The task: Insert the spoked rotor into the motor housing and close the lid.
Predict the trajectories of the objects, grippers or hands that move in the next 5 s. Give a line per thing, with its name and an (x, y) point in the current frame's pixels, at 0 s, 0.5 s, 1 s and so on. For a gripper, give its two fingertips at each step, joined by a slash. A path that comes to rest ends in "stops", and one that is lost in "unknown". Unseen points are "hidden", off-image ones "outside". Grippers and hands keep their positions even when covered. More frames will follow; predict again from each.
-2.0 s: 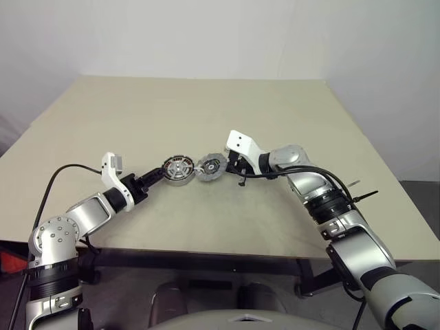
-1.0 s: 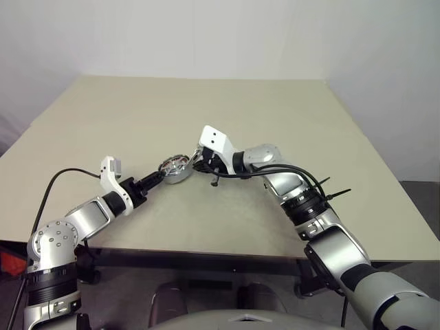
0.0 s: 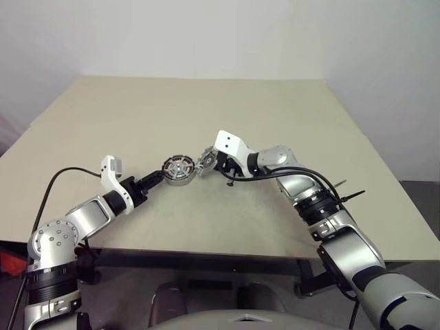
grey hinged lid: (208, 160) (201, 158) (205, 159) (206, 156) (198, 152) (180, 160) (178, 163) stops
left gripper: (166, 173)/(164, 175) (169, 175)/(167, 177) (170, 176)/(168, 178) (174, 179)/(172, 181) (171, 179)/(169, 181) (167, 177)/(164, 179) (166, 176)/(164, 178) (166, 175)/(164, 177) (165, 176)/(163, 178) (159, 173)/(158, 175) (152, 173)/(150, 175)
right gripper: (212, 167)/(214, 164) (201, 168)/(203, 165) (209, 168)/(211, 165) (213, 156)/(215, 153) (200, 147)/(202, 145) (186, 160)/(188, 157) (183, 162)/(185, 159) (181, 166)/(183, 164) (176, 164)/(179, 160) (168, 168)/(171, 161) (166, 172)/(179, 155)

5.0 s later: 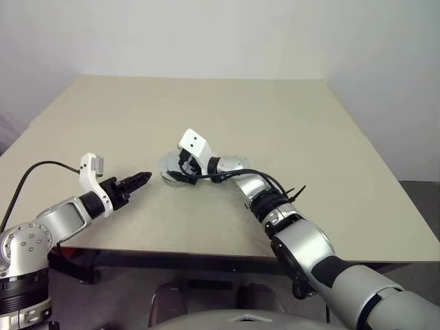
left gripper: (152, 173)/(150, 175) (151, 173)/(148, 175) (144, 171)/(143, 173) (135, 173)/(133, 175) (136, 176)/(134, 178) (137, 178)/(135, 180) (141, 180)/(139, 182) (142, 180)/(140, 182) (142, 181)/(140, 183) (162, 175)/(160, 178) (177, 167)/(175, 171)

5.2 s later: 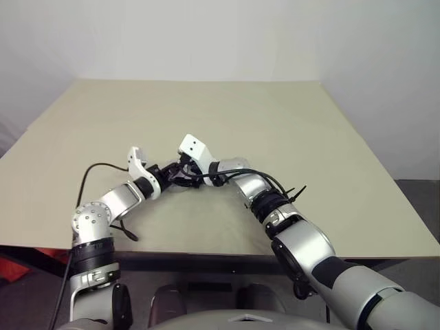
round grey motor housing: (179, 177) (179, 177) (180, 177) (180, 178) (181, 178) (182, 179) (185, 178) (186, 178) stops
grey hinged lid: (178, 173) (178, 174) (179, 174) (180, 174) (180, 175) (182, 175) (184, 175) (186, 175) stops
left gripper: (181, 164)/(179, 168) (176, 168)/(173, 173) (172, 168)/(170, 173) (169, 169)/(167, 174) (168, 173)/(166, 177) (169, 173)/(167, 177) (172, 174)/(169, 178) (175, 175)/(172, 179) stops
right gripper: (170, 180)/(180, 161) (169, 181)/(180, 162) (170, 181)/(181, 162) (171, 181)/(181, 162) (172, 181)/(182, 163) (172, 182)/(183, 162) (172, 180)/(183, 159) (171, 179)/(182, 157) (186, 168)/(193, 159) (199, 161)/(201, 163) (198, 167)/(204, 170)

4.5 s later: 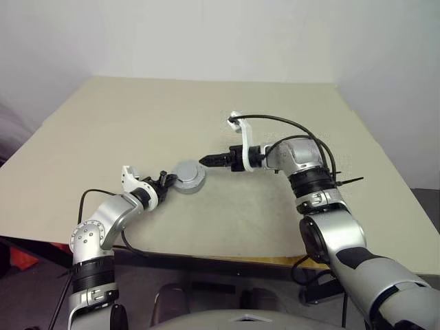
round grey motor housing: (188, 177) (188, 177) (188, 177) (187, 177) (185, 175) (183, 174) (180, 172) (179, 171) (178, 169) (172, 145) (173, 130)
grey hinged lid: (188, 174) (188, 174) (187, 174) (186, 173) (183, 172) (181, 171) (177, 170) (175, 169) (176, 166) (171, 142) (172, 126)
left gripper: (177, 176)/(174, 180) (177, 176)/(174, 180) (177, 177)/(174, 181) (176, 178)/(173, 181) (174, 179)/(171, 182) (173, 179)/(170, 183) (171, 179)/(168, 183) (169, 179)/(166, 182) (168, 167)/(166, 171) (162, 157)/(161, 162) (152, 151)/(154, 163)
right gripper: (199, 161)/(201, 163) (198, 167)/(204, 170) (197, 173)/(206, 177) (186, 171)/(199, 178) (181, 165)/(195, 175) (178, 162)/(192, 172) (181, 163)/(190, 169) (184, 162)/(189, 167) (184, 160)/(189, 165) (182, 137)/(186, 145) (184, 123)/(188, 132)

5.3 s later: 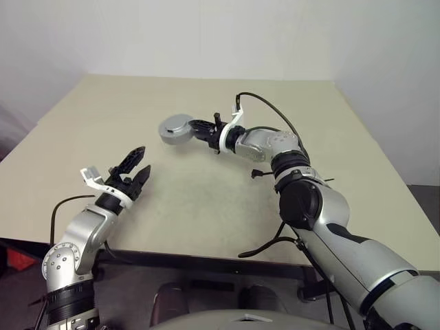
round grey motor housing: (177, 130) (171, 128) (167, 130) (166, 138) (166, 137) (166, 138) (165, 138) (162, 148) (111, 150) (94, 171) (90, 178)
grey hinged lid: (176, 126) (170, 124) (166, 125) (166, 134) (166, 133) (166, 133) (165, 133) (162, 145) (111, 146) (94, 167) (89, 175)
left gripper: (145, 146)/(151, 165) (145, 138)/(152, 156) (145, 130)/(155, 148) (151, 129)/(159, 148) (154, 125)/(162, 145) (155, 125)/(162, 145) (156, 128)/(161, 144) (154, 140)/(157, 155) (103, 143)/(110, 157) (87, 164)/(92, 177) (81, 171)/(87, 184)
right gripper: (188, 122)/(191, 132) (183, 120)/(187, 130) (180, 120)/(184, 132) (179, 129)/(182, 139) (179, 128)/(182, 139) (178, 128)/(182, 139) (177, 128)/(181, 138) (180, 123)/(190, 135) (194, 121)/(203, 133) (198, 126)/(206, 139) (197, 126)/(206, 139)

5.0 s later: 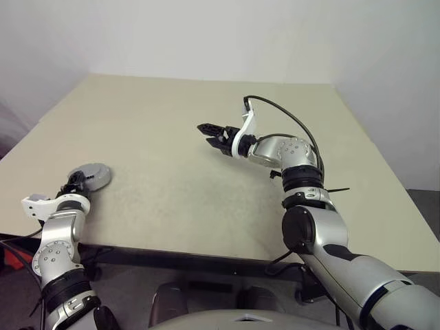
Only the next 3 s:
round grey motor housing: (90, 178) (96, 181) (107, 182) (101, 184) stops
grey hinged lid: (89, 175) (95, 178) (106, 179) (100, 181) stops
left gripper: (81, 171)/(87, 184) (89, 171)/(96, 191) (128, 177)/(131, 198) (168, 163)/(166, 171) (182, 161)/(164, 161) (187, 159)/(168, 157) (188, 163)/(170, 159)
right gripper: (197, 126)/(206, 139) (194, 128)/(203, 141) (194, 130)/(204, 141) (209, 138)/(214, 142) (231, 168)/(236, 155) (234, 176)/(239, 162) (236, 171)/(242, 157)

